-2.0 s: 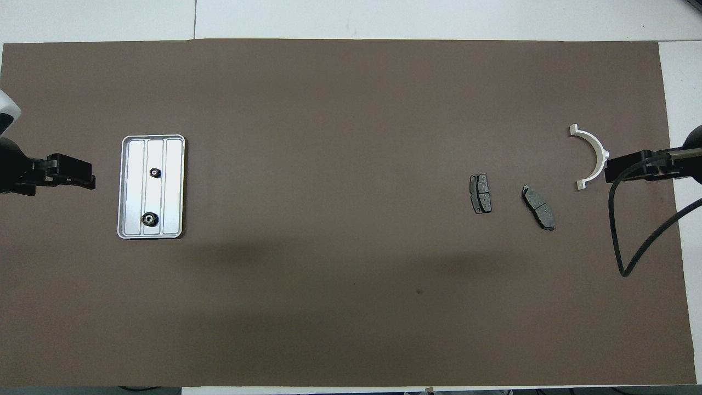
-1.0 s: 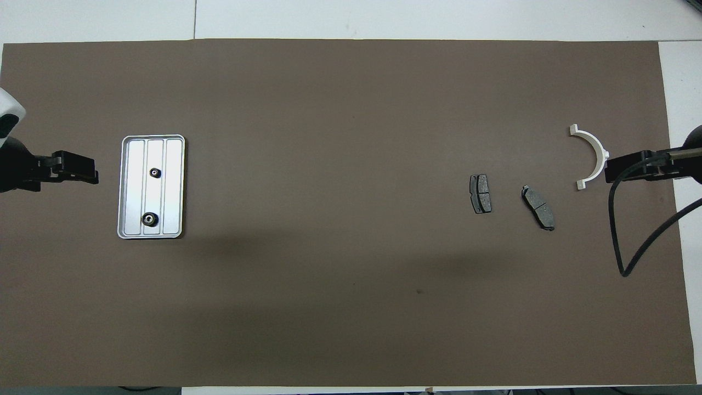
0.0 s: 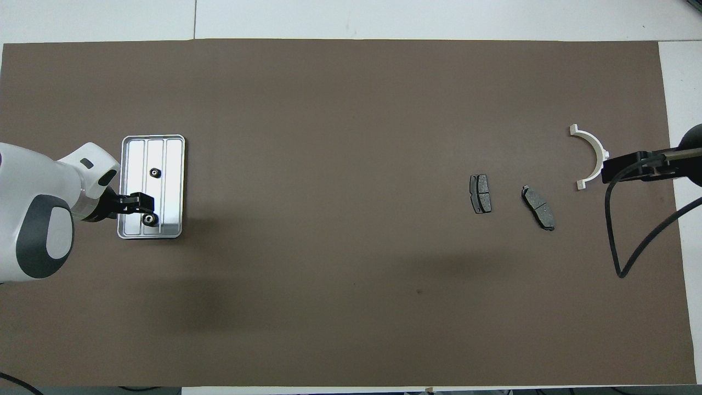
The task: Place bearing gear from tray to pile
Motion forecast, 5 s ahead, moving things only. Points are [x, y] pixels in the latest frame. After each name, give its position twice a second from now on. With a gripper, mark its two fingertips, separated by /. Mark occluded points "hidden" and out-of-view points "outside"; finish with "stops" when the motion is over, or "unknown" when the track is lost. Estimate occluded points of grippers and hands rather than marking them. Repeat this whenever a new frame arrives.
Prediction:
larger black bearing gear: [150, 219] [150, 219] [150, 219] [150, 219] [151, 219] [186, 195] [241, 176] hidden hidden [317, 190] [317, 190]
robot's left gripper: [148, 208]/[114, 212] [156, 212]/[124, 217] [157, 215]/[129, 219] [159, 214]/[131, 218] [158, 217]/[140, 220] [167, 196]/[152, 200] [273, 176]/[259, 183] [323, 178]/[310, 184] [324, 185]/[311, 191] [323, 179]/[300, 191] [236, 165]/[197, 181]
robot's right gripper: [671, 171]/[607, 175] [666, 170]/[602, 176] [659, 171]/[596, 176] [657, 171]/[595, 176] [657, 171]/[595, 176] [657, 171]/[595, 176] [657, 171]/[595, 176] [657, 171]/[595, 176] [657, 171]/[595, 176] [657, 171]/[595, 176] [636, 176]/[576, 175]

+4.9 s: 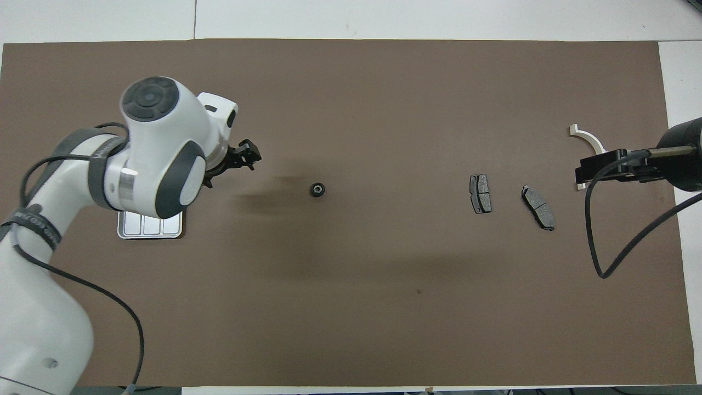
robot's left gripper: [249, 165]/[211, 182] [167, 165]/[133, 174] [168, 171]/[144, 175] [160, 172]/[137, 175] [161, 171]/[141, 174] [161, 170]/[141, 173] [162, 170]/[142, 173] [158, 170]/[148, 172] [151, 173]/[141, 175] [154, 166]/[144, 169] [156, 166]/[146, 169]
robot's right gripper: [640, 175]/[581, 175] [552, 187]/[494, 172] [455, 194]/[407, 173] [372, 190]/[334, 172] [343, 181]/[308, 164] [330, 198]/[296, 185] [325, 187]/[291, 173] [341, 184]/[308, 169] [338, 191]/[305, 176] [334, 195]/[304, 181] [323, 192]/[310, 186]

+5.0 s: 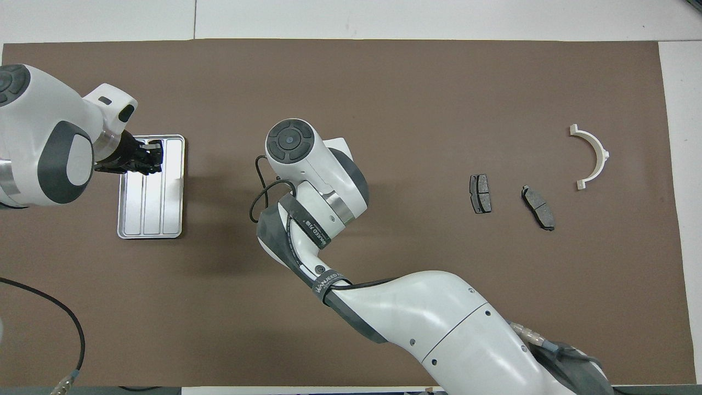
smaller black bearing gear: [155, 168] [170, 167] [251, 169] hidden hidden hidden [328, 190] [328, 190] hidden hidden hidden
robot's left gripper: [156, 166]/[146, 169] [167, 166]/[157, 169] [255, 166]/[245, 171] [333, 182]/[324, 186] [332, 184]/[324, 189] [332, 186]/[324, 190] [291, 153]/[257, 173] [141, 159]/[90, 179] [105, 176]/[50, 194] stops
robot's right gripper: [323, 192]/[310, 186] [339, 188]/[326, 182] [470, 131]/[451, 131] [555, 108]/[538, 111] [531, 122]/[517, 125] [523, 124]/[509, 127] [522, 126]/[495, 131] [450, 153]/[408, 144] [371, 200]/[333, 182] [352, 201]/[317, 185] [352, 198]/[318, 183]

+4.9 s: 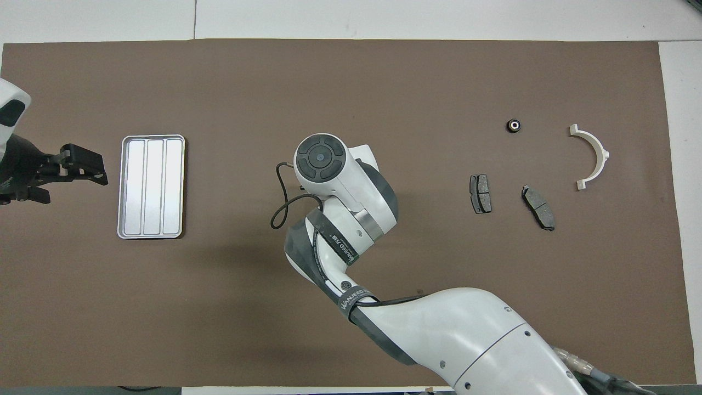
robot's right gripper: [353, 198]/[318, 182] [350, 198]/[319, 184] [343, 198]/[322, 188] [341, 197]/[333, 193] [415, 140]/[404, 138] [477, 116]/[467, 116] [466, 123]/[457, 123] [470, 123]/[450, 123] [489, 118]/[450, 119] [526, 114]/[478, 116] [567, 112]/[515, 117]

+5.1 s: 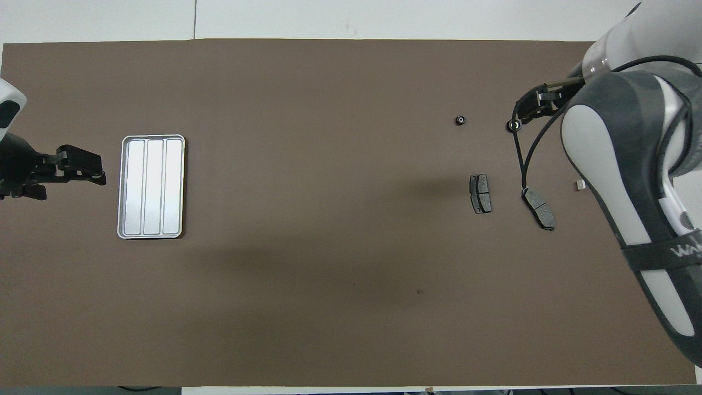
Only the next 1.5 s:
robot's right gripper: [578, 112]/[526, 117] [658, 155]/[597, 161] [672, 185]/[608, 192] [670, 185]/[606, 191]

